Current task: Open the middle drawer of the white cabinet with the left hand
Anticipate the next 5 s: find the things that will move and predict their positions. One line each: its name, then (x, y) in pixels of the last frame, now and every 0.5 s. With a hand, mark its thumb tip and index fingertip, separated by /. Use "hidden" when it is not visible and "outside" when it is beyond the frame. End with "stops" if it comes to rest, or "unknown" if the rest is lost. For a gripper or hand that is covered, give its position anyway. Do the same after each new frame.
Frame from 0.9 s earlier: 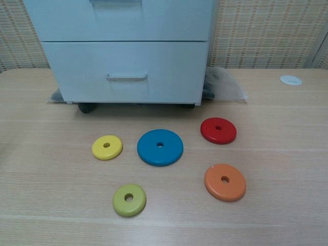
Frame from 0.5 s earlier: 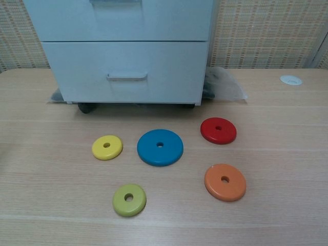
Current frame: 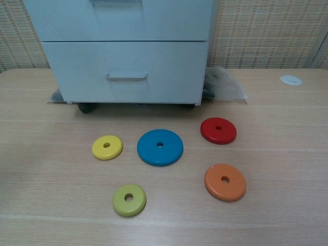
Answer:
white middle drawer with handle: (120, 9) (120, 9) (120, 9) (120, 9) (119, 10) (114, 15) (108, 21) (103, 26) (100, 29) stops
left robot hand with grey fingertips: outside (38, 11)/(67, 0) (78, 8)/(102, 0) (97, 12)/(119, 0) (96, 14)/(119, 1) (90, 21)/(114, 8) (76, 26)/(107, 13) (61, 31)/(101, 17) (47, 39)/(95, 25) (18, 31)/(64, 18) outside

